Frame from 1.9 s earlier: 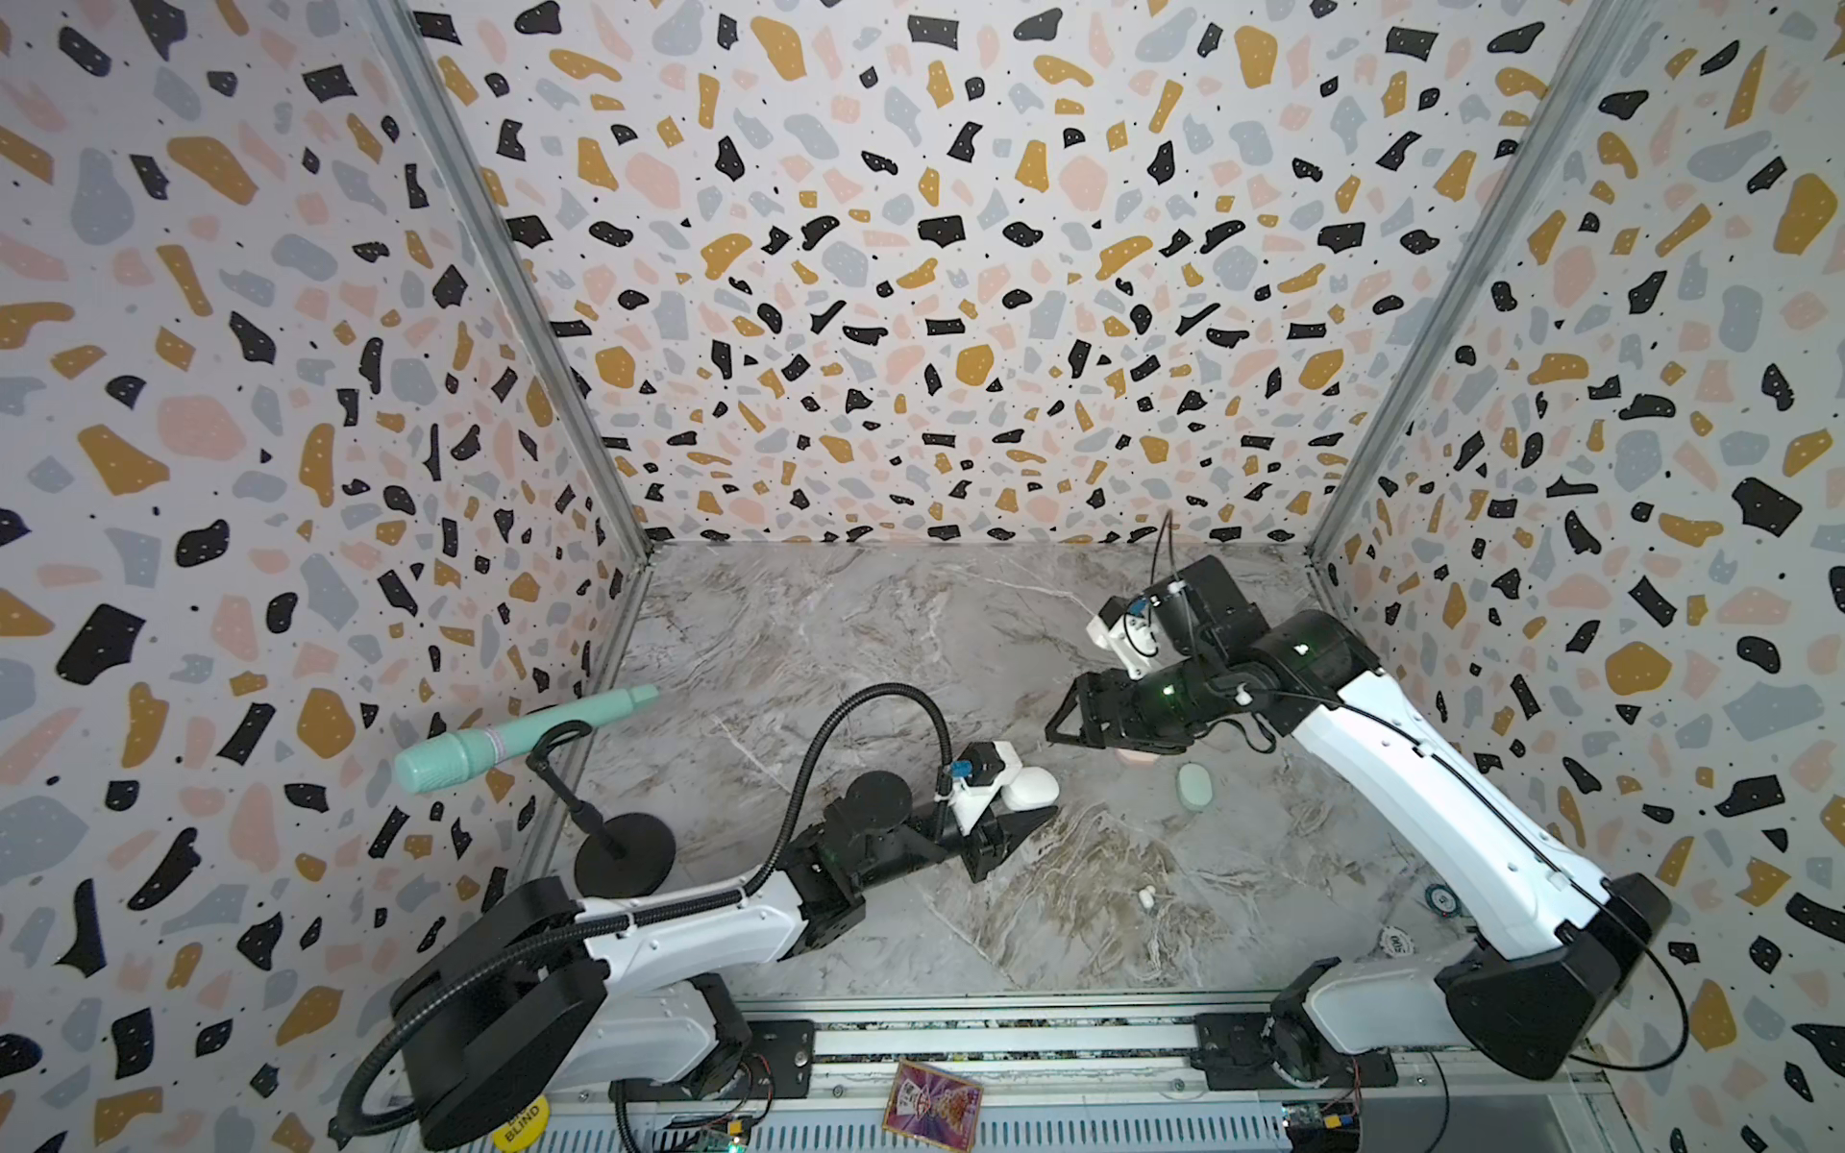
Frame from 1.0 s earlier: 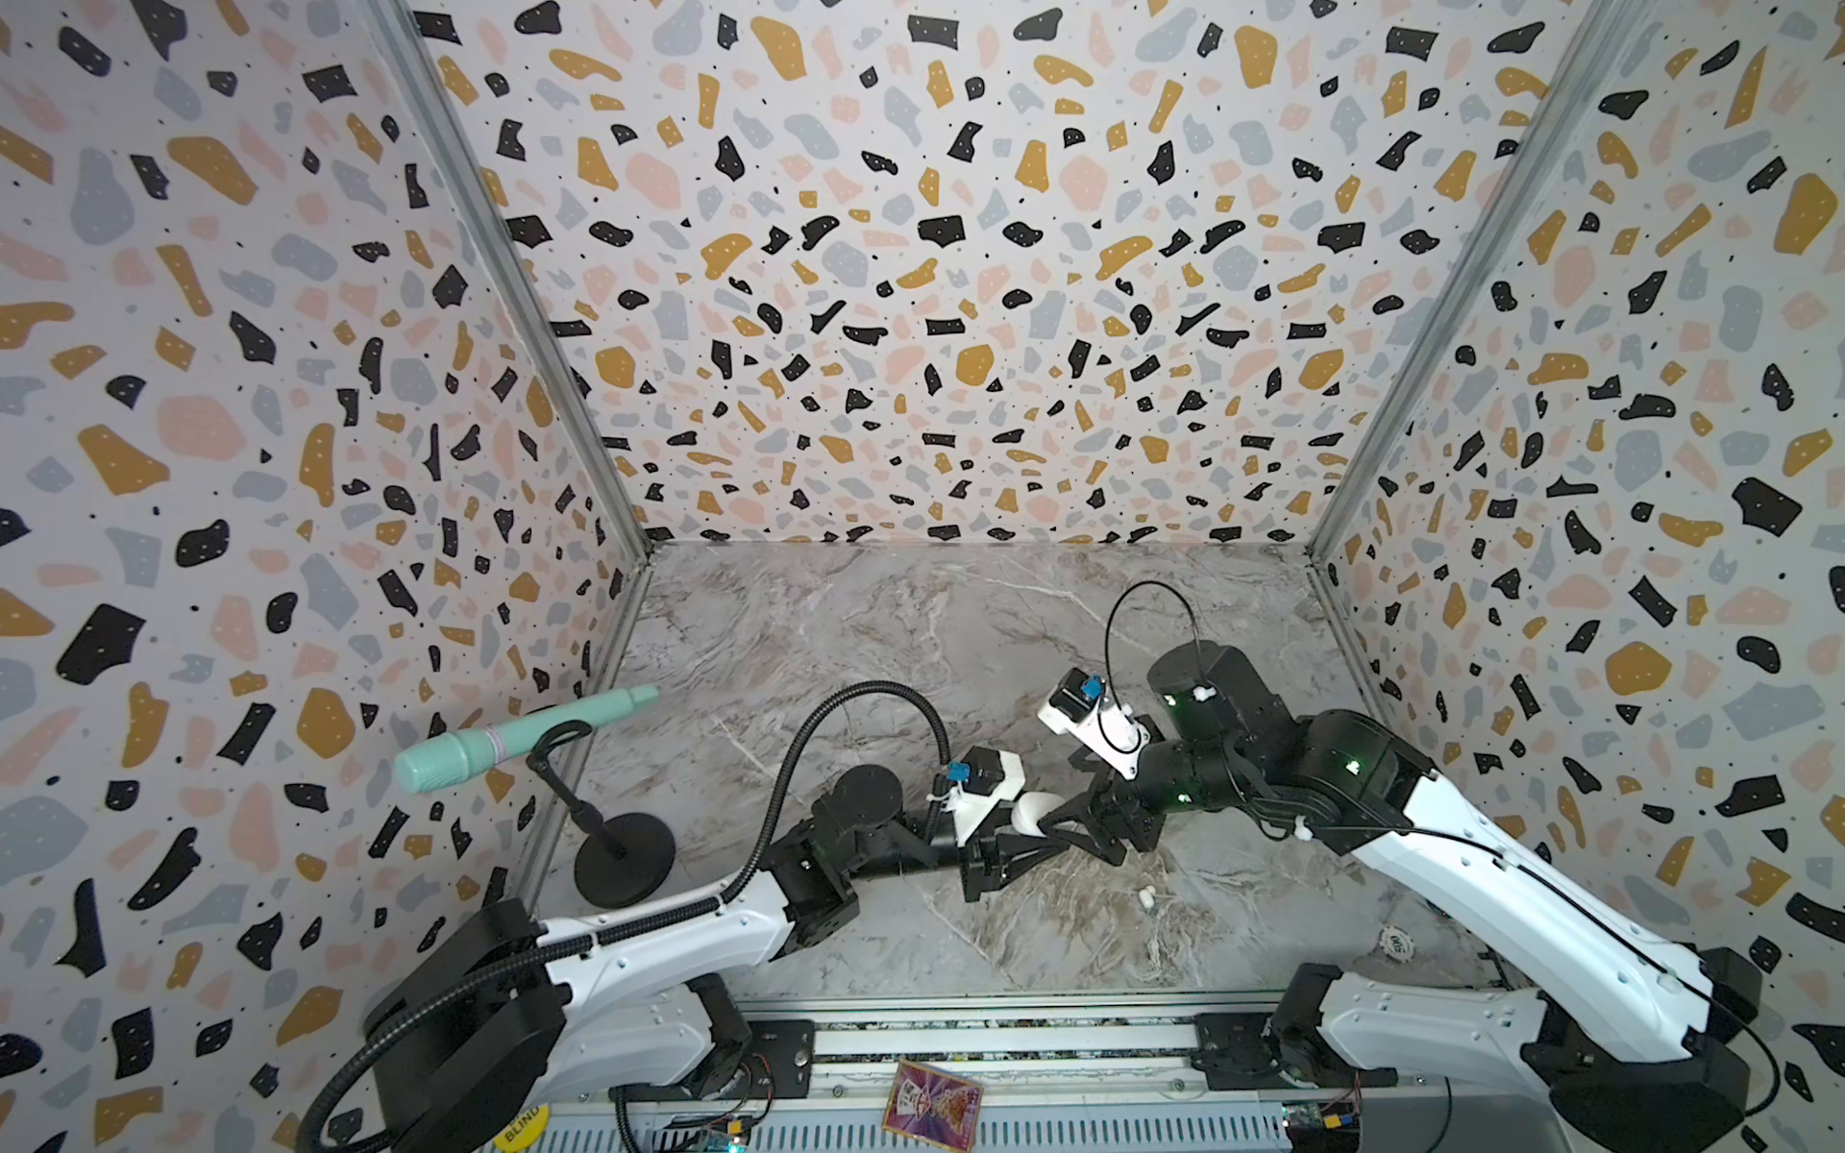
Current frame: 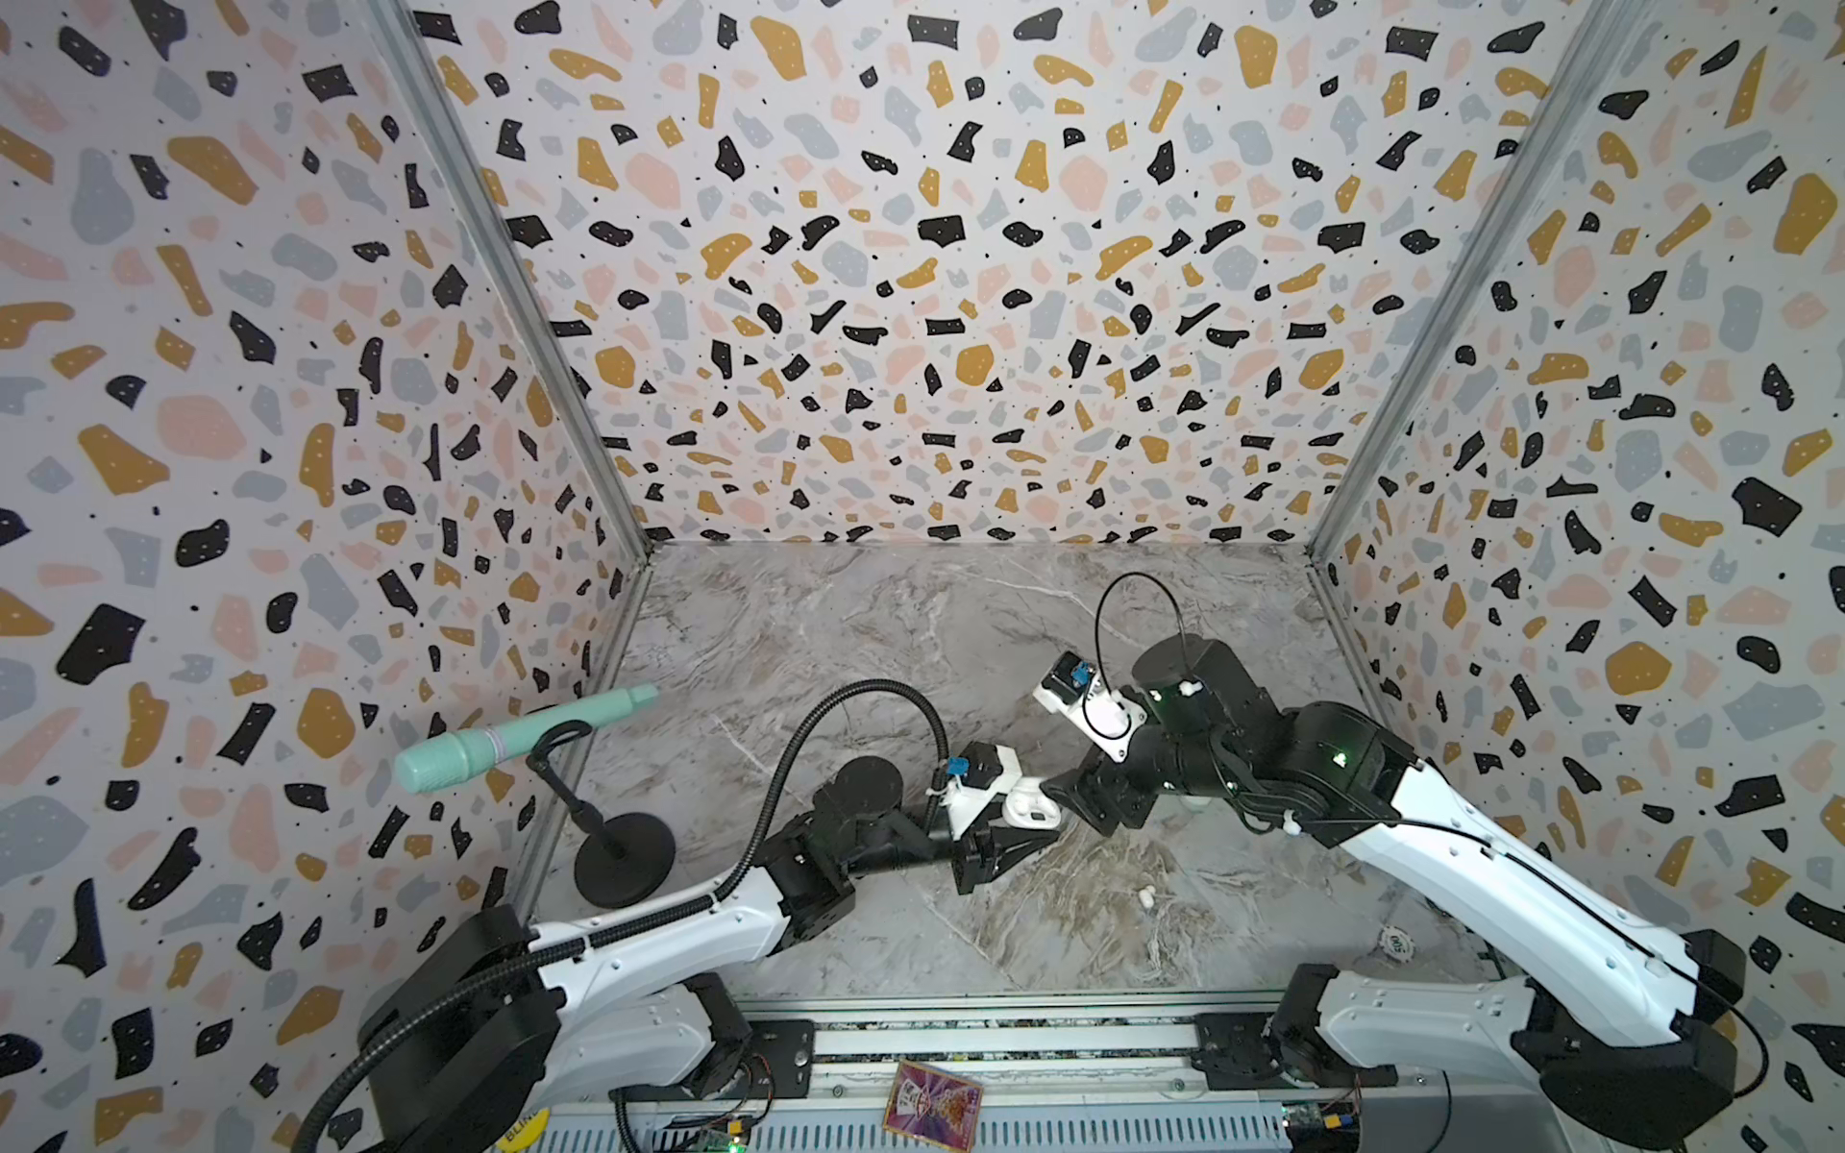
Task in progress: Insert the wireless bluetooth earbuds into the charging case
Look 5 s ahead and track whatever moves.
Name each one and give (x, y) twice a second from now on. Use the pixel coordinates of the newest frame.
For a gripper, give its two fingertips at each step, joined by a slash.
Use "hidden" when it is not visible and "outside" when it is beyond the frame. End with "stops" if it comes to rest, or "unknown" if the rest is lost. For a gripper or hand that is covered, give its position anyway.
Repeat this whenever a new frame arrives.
white earbud: (1147, 899) (1147, 899) (1147, 899) hidden (1147, 899) (1142, 899) (1124, 873) (1136, 882) (1113, 873) (1093, 888) (1093, 888)
robot's right gripper: (1044, 786)/(1081, 728) (1036, 772)/(1079, 713) (1066, 757)/(1122, 713) (1117, 873)/(1182, 881) (1108, 890)/(1163, 910) (1095, 886)/(1148, 906) (1076, 852)/(1129, 869) (1090, 867)/(1147, 885) (1067, 855)/(1120, 875) (1042, 840)/(1095, 860) (1055, 876)/(1109, 895)

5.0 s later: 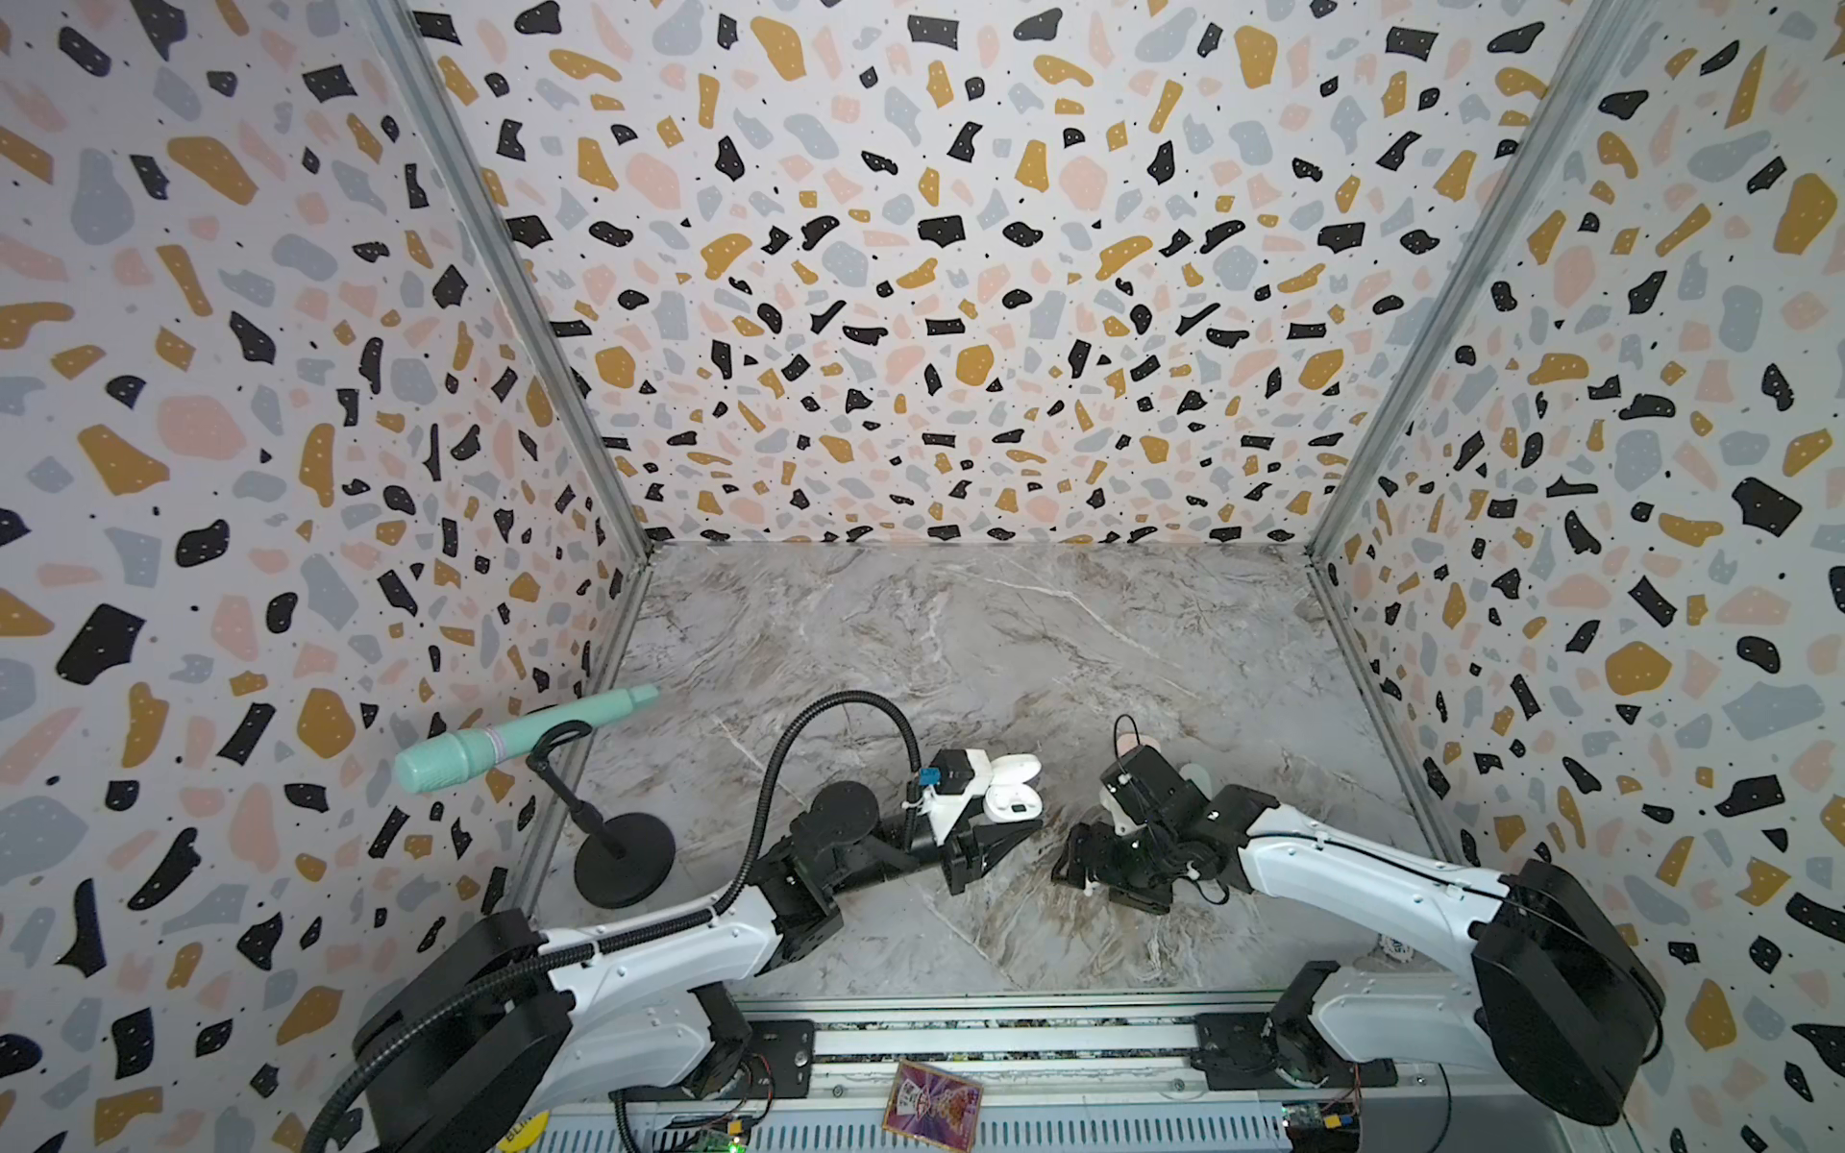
white charging case: (1012, 787) (1010, 785) (1007, 782) (1006, 781) (1006, 781) (1007, 781) (1013, 782) (1032, 786) (1063, 773) stops
robot's left gripper: (1024, 789)/(1039, 822) (1021, 785)/(1036, 818) (1018, 782)/(1034, 815) (1017, 781)/(1033, 814) (1016, 783)/(1032, 816) (1017, 783)/(1033, 816) (1019, 783)/(1036, 815) (1041, 793)/(1055, 824) (1080, 776)/(1090, 809) stops
robot's right gripper: (1055, 876)/(1109, 895) (1045, 869)/(1099, 887) (1041, 860)/(1093, 875) (1067, 867)/(1098, 872) (1071, 874)/(1095, 877) (1077, 881)/(1094, 882) (1087, 877)/(1097, 877) (1113, 766)/(1122, 768) (1101, 749)/(1107, 747) (1091, 781)/(1094, 777) (1078, 775)/(1082, 771)

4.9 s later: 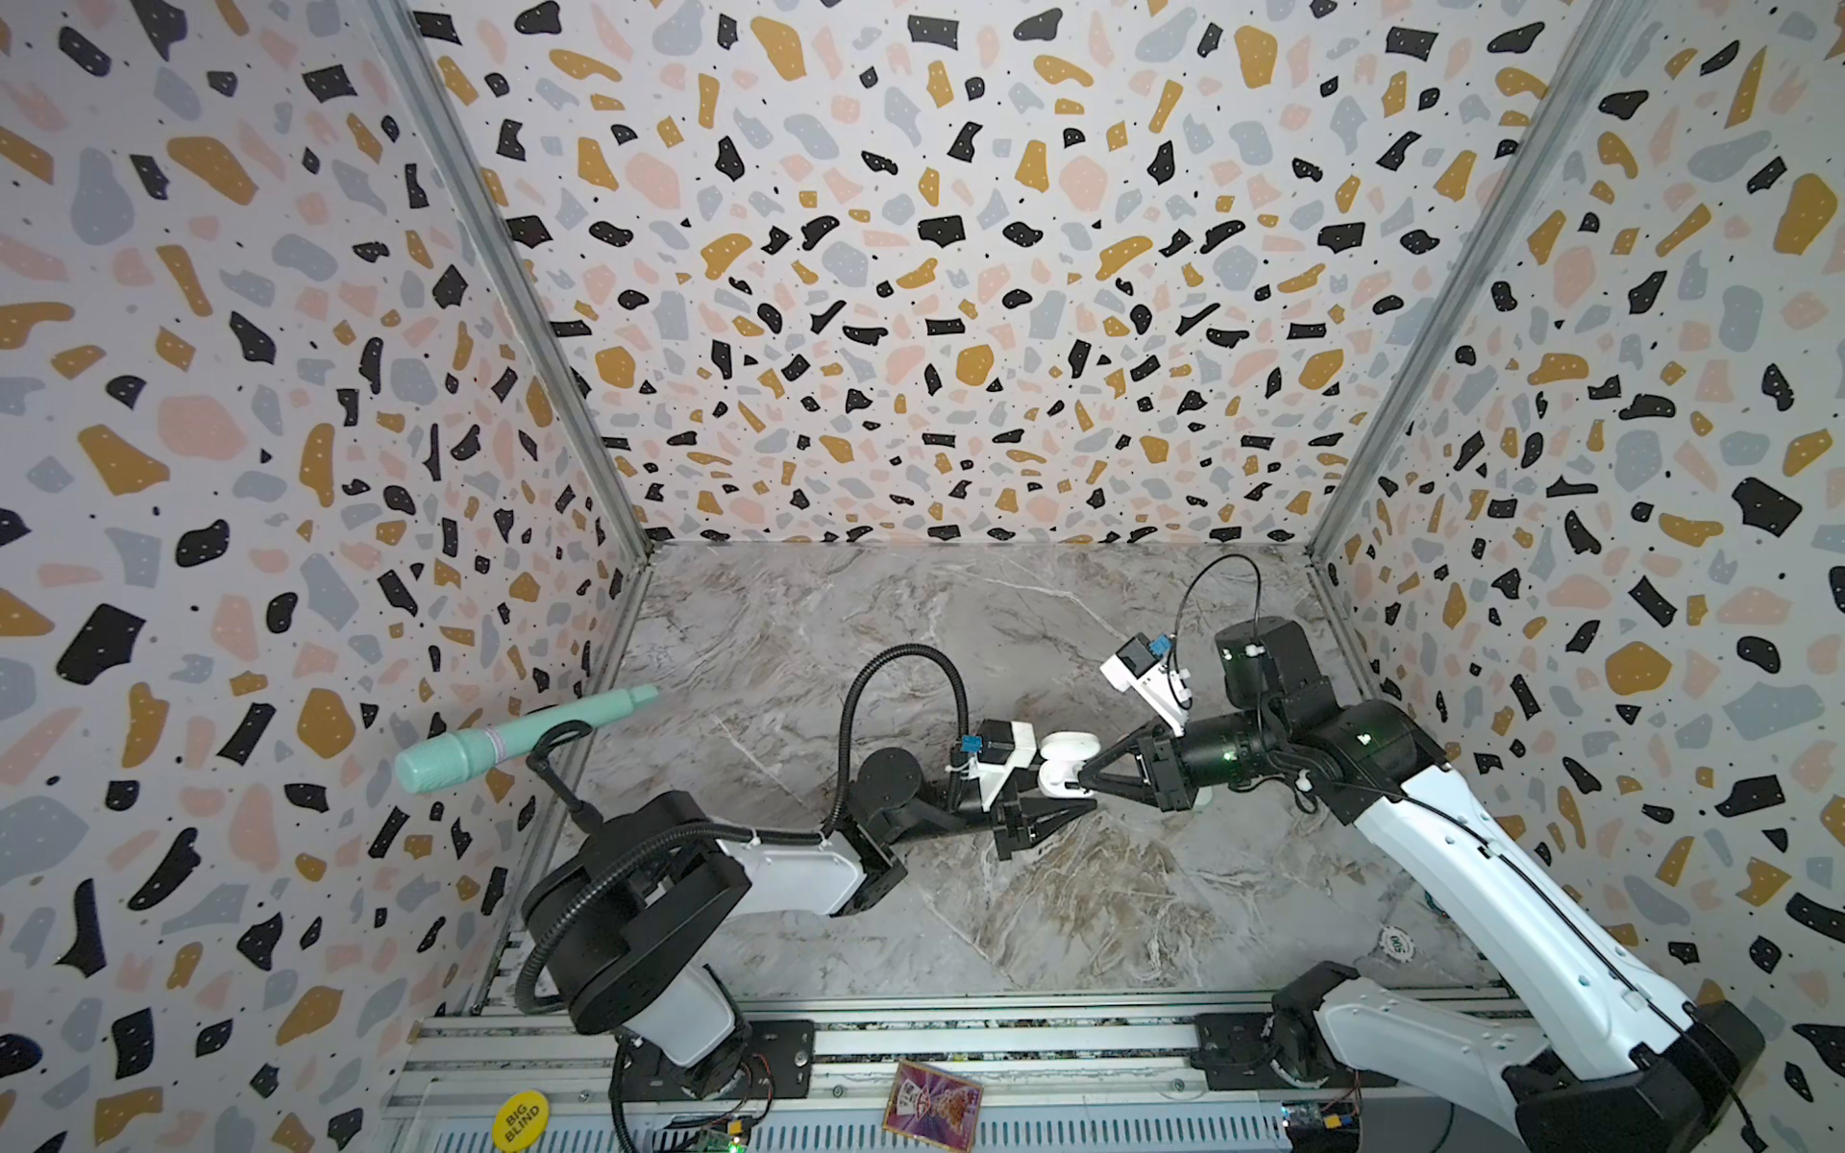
white charging case: (1067, 764) (1067, 767) (1067, 761) (1061, 758) (1003, 732) (939, 699) (875, 665) (845, 651) (847, 650) (863, 657) (885, 669)
robot's left gripper: (1088, 771)/(1096, 807) (1088, 773)/(1095, 809) (1086, 771)/(1095, 806) (1082, 767)/(1092, 802) (1018, 733)/(1033, 765) (920, 678)/(942, 701) (872, 661)/(897, 677) (852, 653)/(878, 668) (853, 652)/(878, 666) (871, 657)/(895, 673) (899, 670)/(921, 689)
robot's right gripper: (1080, 778)/(1083, 774) (1072, 773)/(1076, 769) (1069, 773)/(1078, 764) (1065, 763)/(1082, 748) (1044, 848)/(1065, 821) (980, 870)/(1021, 855) (920, 850)/(972, 837) (893, 838)/(946, 818) (929, 818)/(982, 803) (985, 802)/(1040, 794) (977, 787)/(1035, 782)

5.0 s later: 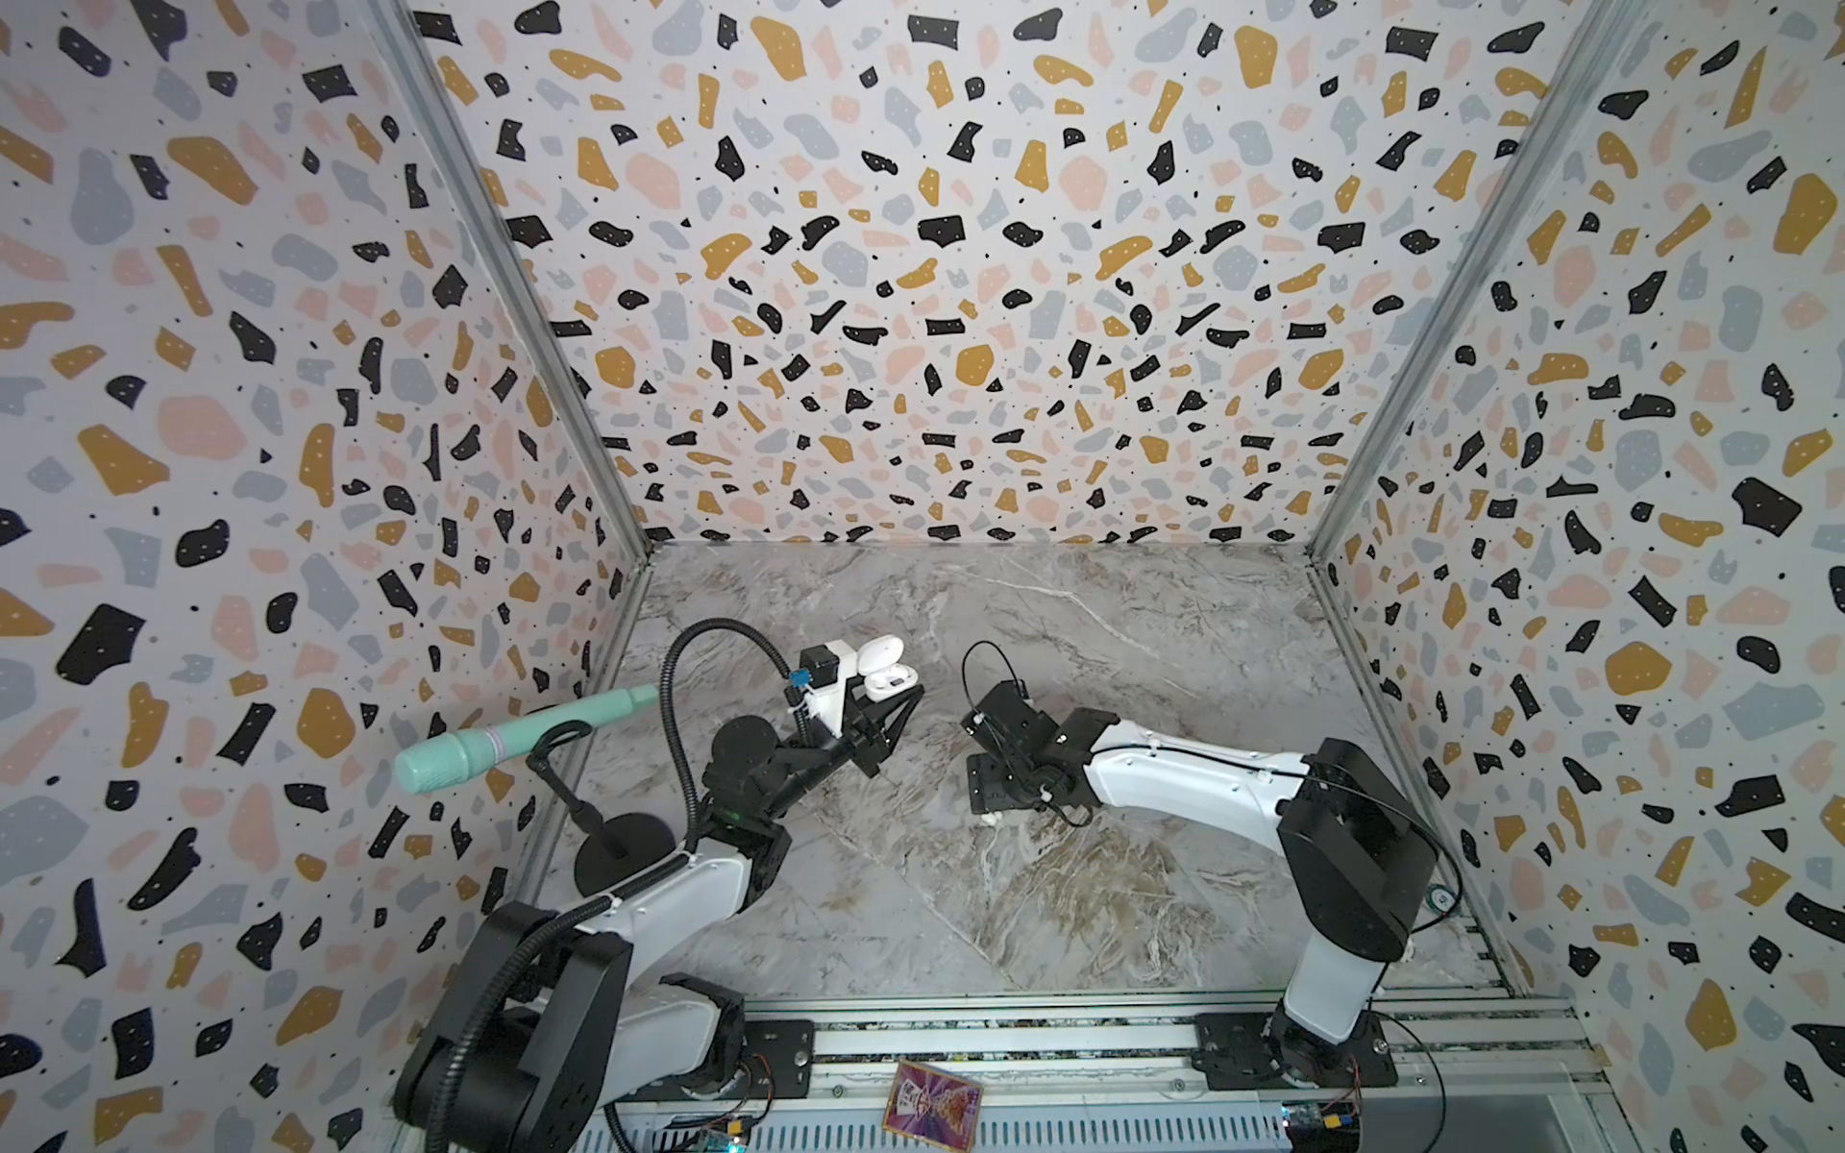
white charging case: (885, 669) (885, 669) (885, 669) (885, 670) (885, 672) (885, 672) (886, 672) (887, 672) (905, 680) (928, 682) (947, 685)
robot's left gripper: (899, 670)/(921, 689) (899, 671)/(921, 689) (899, 673)/(921, 691) (899, 673)/(921, 692) (899, 675)/(921, 693) (899, 675)/(921, 693) (899, 675)/(921, 693) (899, 675)/(921, 693) (918, 686)/(939, 706) (944, 688)/(964, 709) (966, 692)/(984, 715)
robot's right gripper: (977, 787)/(1035, 782) (974, 804)/(1030, 794) (947, 810)/(998, 800) (945, 819)/(994, 809) (952, 832)/(1003, 824) (973, 808)/(1001, 806) (980, 814)/(998, 813) (982, 817)/(991, 816) (995, 807)/(1005, 806) (997, 763)/(1006, 763) (982, 719)/(989, 718)

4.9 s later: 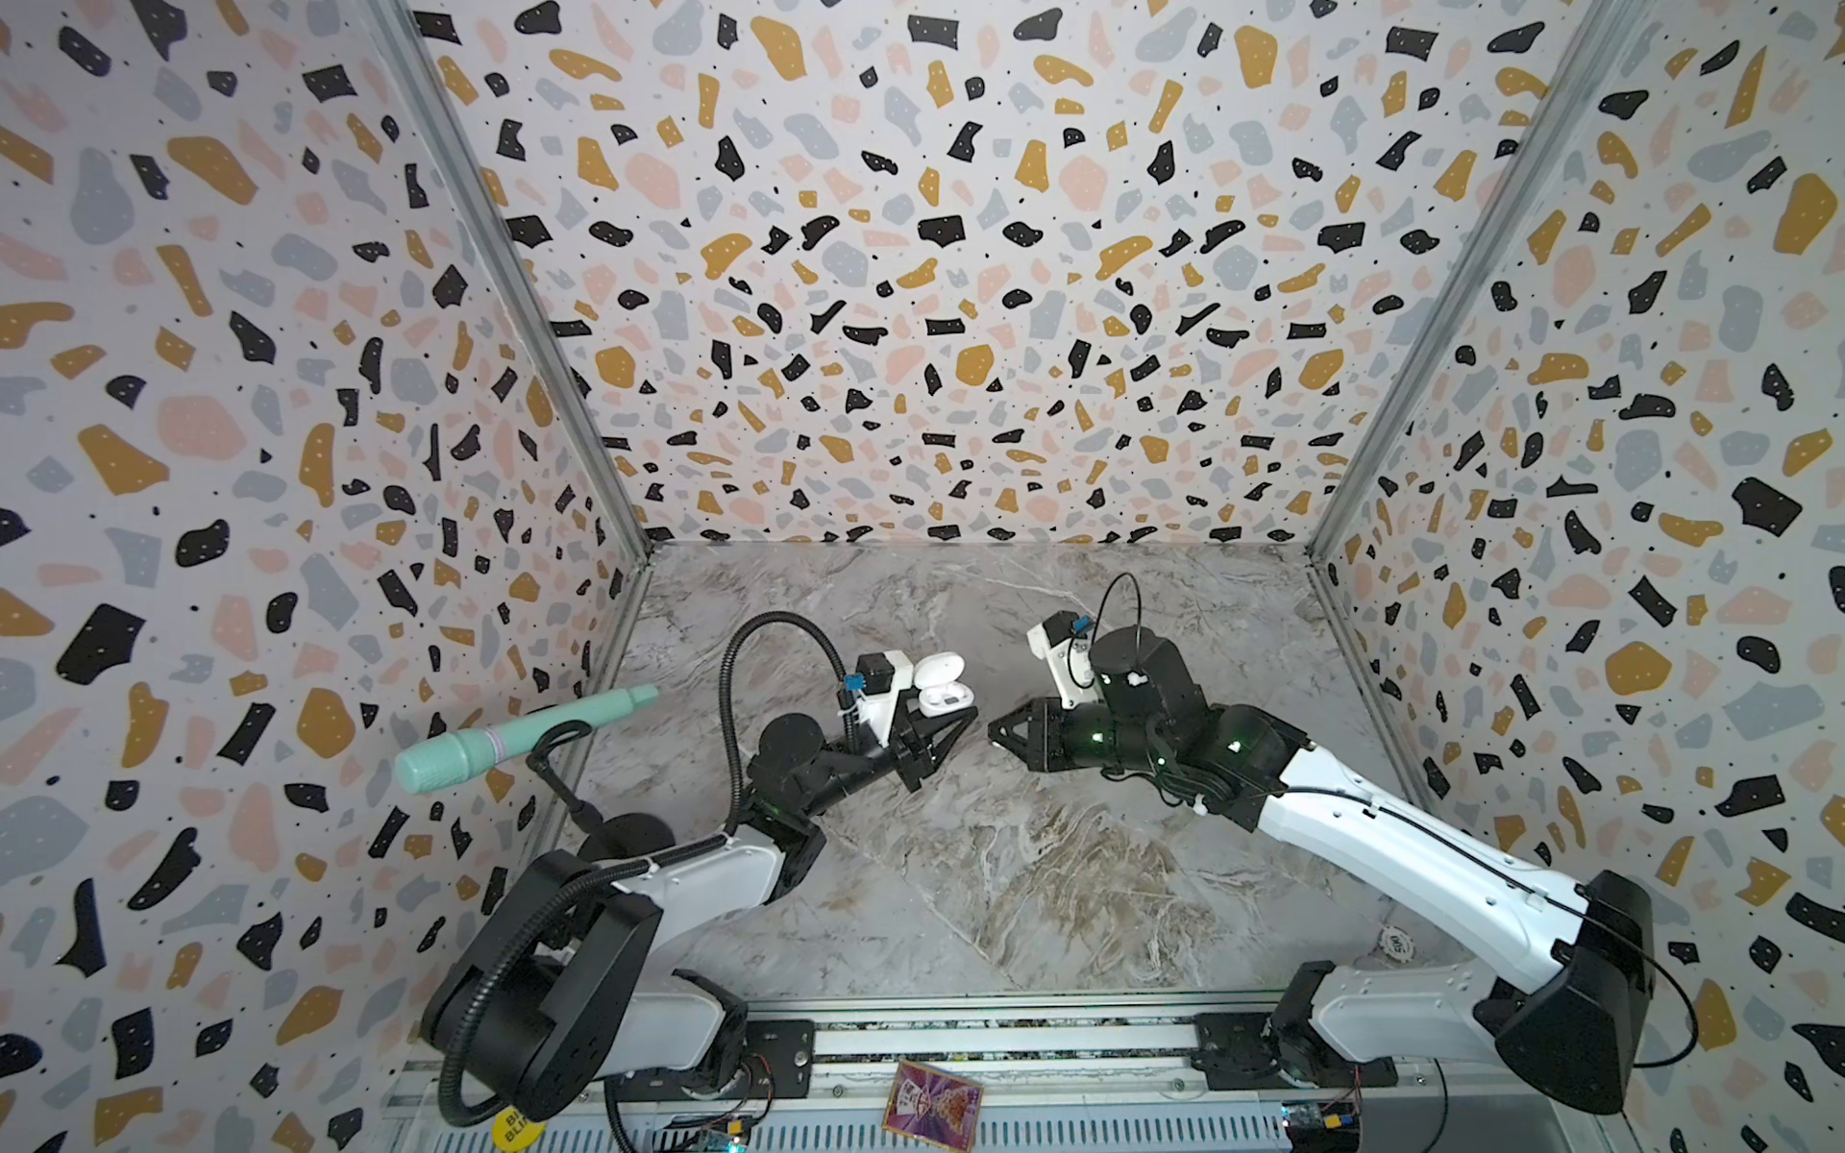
white charging case: (943, 683) (960, 689) (978, 694) (980, 695) (980, 695) (980, 695) (983, 697) (982, 702) stops
robot's left gripper: (958, 689)/(976, 712) (992, 703)/(1008, 729) stops
robot's right gripper: (990, 730)/(998, 730) (968, 698)/(975, 698) (960, 697)/(966, 696) (963, 696)/(969, 696) (960, 698)/(973, 699) (972, 703)/(990, 704) (991, 654)/(1023, 656) (974, 657)/(1001, 657) (980, 695)/(1008, 693) (966, 713)/(1014, 706) (958, 725)/(1000, 717)

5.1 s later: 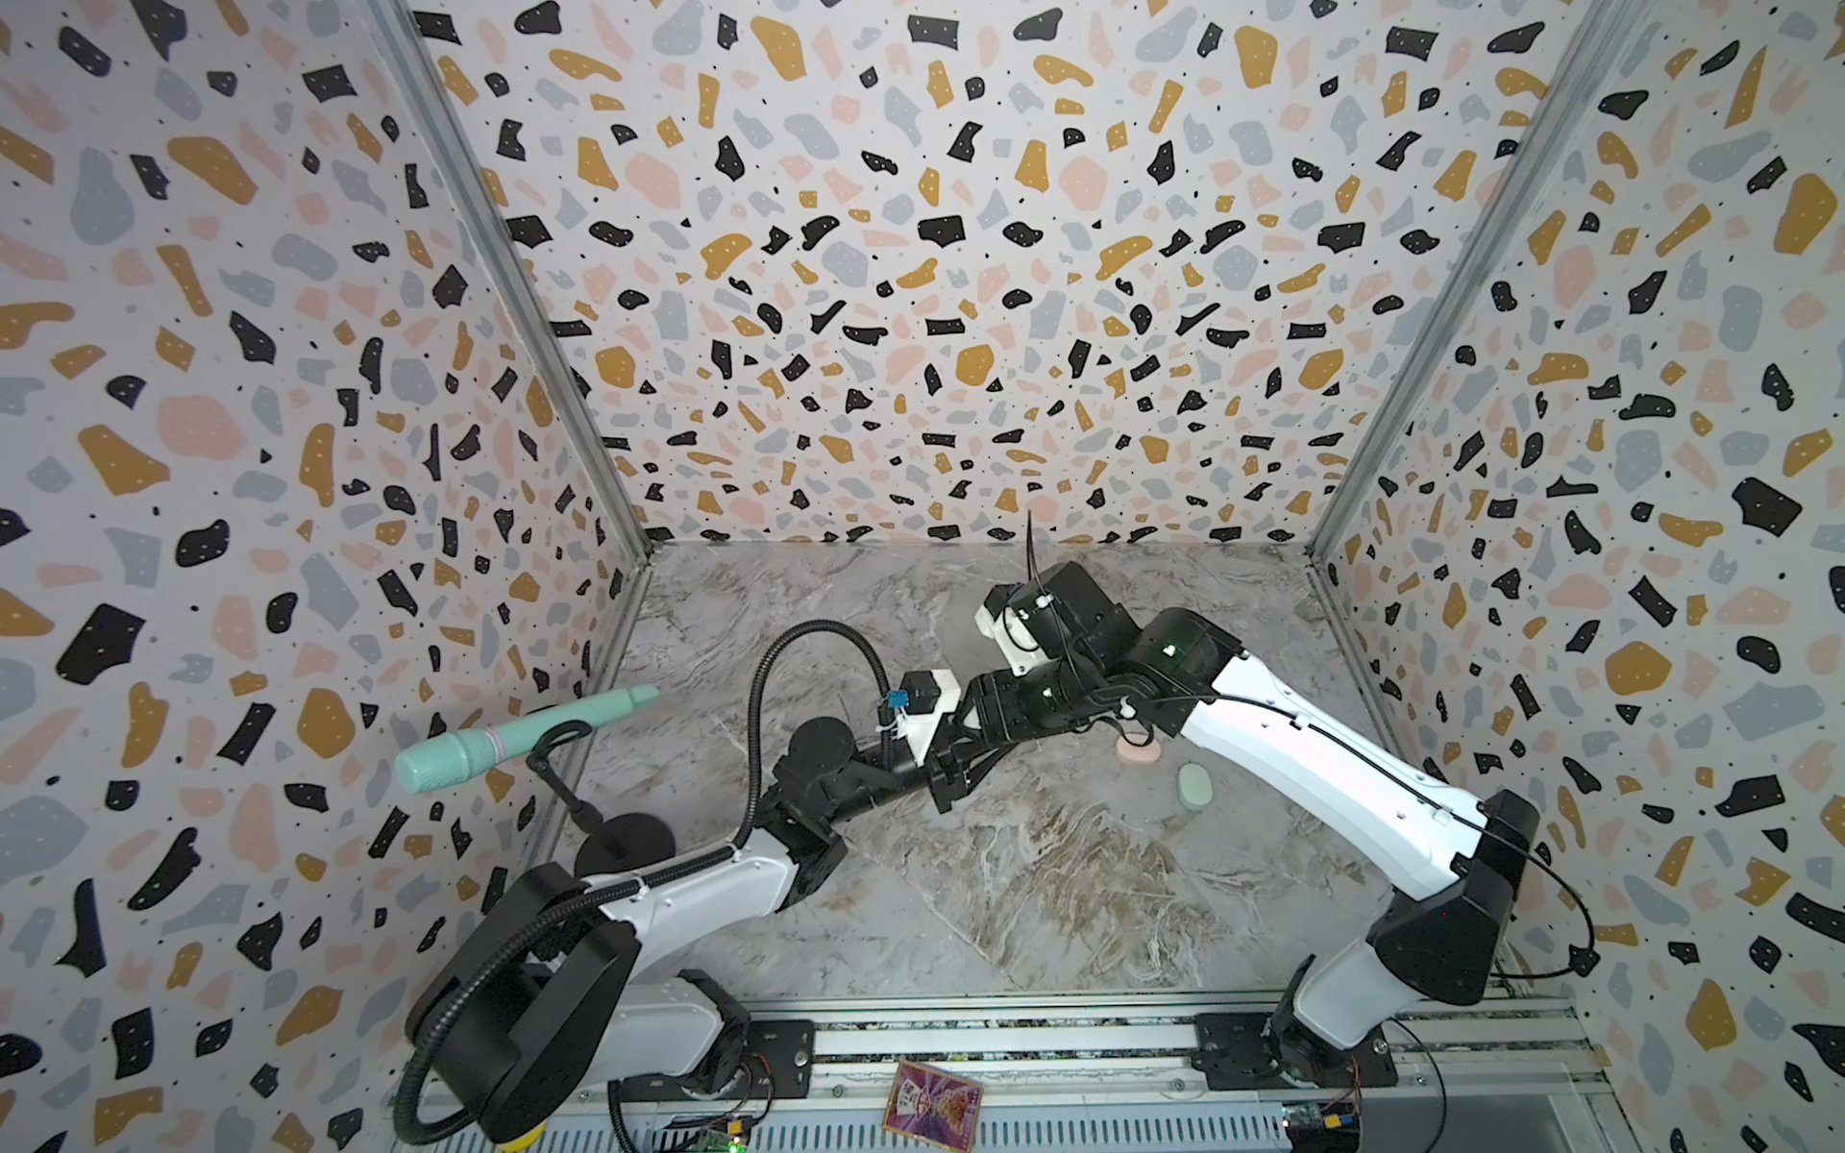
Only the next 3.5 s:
white charging case: (977, 715) hidden hidden (1139, 830) stops
robot's left gripper: (1001, 709)/(1018, 737) (937, 712)/(992, 759) (883, 732)/(950, 761) (858, 729)/(929, 748) (796, 712)/(877, 722) (696, 737)/(781, 724) (686, 745)/(767, 731) (687, 740)/(766, 726)
robot's right gripper: (958, 724)/(1000, 715) (1040, 757)/(1082, 753) (1109, 810)/(1152, 813) (1112, 820)/(1160, 822) (1106, 783)/(1175, 785) (1164, 709)/(1237, 706) (1175, 726)/(1246, 718) (1182, 720)/(1252, 713)

